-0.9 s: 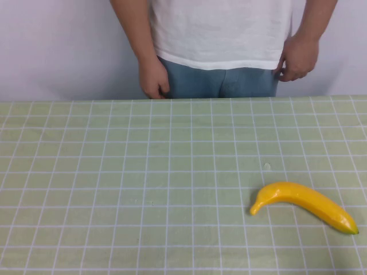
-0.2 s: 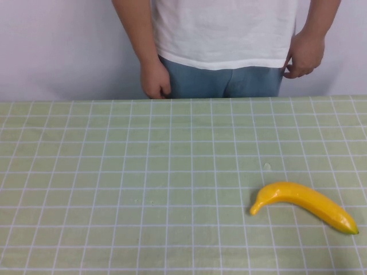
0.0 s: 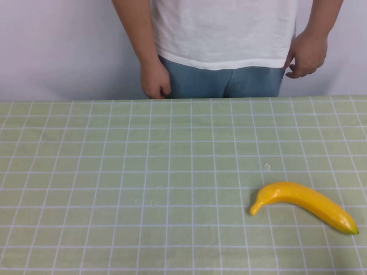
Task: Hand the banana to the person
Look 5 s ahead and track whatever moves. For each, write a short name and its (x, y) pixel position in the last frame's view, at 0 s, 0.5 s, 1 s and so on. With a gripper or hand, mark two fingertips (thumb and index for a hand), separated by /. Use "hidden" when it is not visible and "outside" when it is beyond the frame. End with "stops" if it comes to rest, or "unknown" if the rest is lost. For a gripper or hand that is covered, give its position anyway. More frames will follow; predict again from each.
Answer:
yellow banana: (305, 199) (305, 199) (305, 199) (305, 199) (305, 199) (305, 199) (306, 192) (309, 157) (312, 122) (305, 95) (258, 95)
black robot gripper: outside outside outside outside outside outside (334, 201)/(338, 182) (333, 178)/(340, 157) (332, 155)/(342, 133) (322, 135)/(335, 111) (280, 129)/(287, 103)
human hand on the left: (167, 93)/(162, 99) (166, 93)/(162, 99) (166, 93)/(161, 99) (166, 93)/(161, 99) (166, 93)/(161, 99) (166, 93)/(161, 99) (165, 96)/(164, 104) (159, 108)/(180, 127) (154, 120)/(196, 150) (149, 127)/(208, 165) (145, 115)/(208, 152)
human hand on the right: (283, 70)/(286, 74) (283, 69)/(286, 74) (284, 69)/(286, 74) (284, 69)/(287, 74) (285, 69)/(287, 74) (285, 68)/(287, 74) (285, 68)/(288, 74) (287, 67)/(290, 73) (288, 65)/(292, 72) stops

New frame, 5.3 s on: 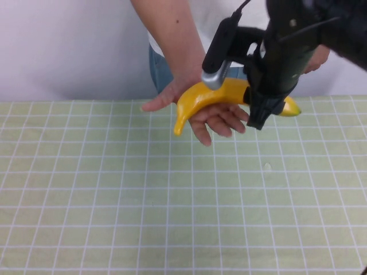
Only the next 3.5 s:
yellow banana: (231, 95) (224, 96) (221, 97) (220, 98) (218, 98) (216, 98) (215, 98) (213, 98)
black robot gripper: (254, 126)/(259, 97) (248, 126)/(256, 91) outside outside outside outside outside outside
human hand on the left: (142, 108)/(208, 144) (177, 107)/(183, 100) (175, 108)/(181, 100) (173, 108)/(179, 100) (171, 108)/(177, 100) (169, 108)/(176, 100) (168, 108)/(175, 99) (166, 108)/(173, 99)

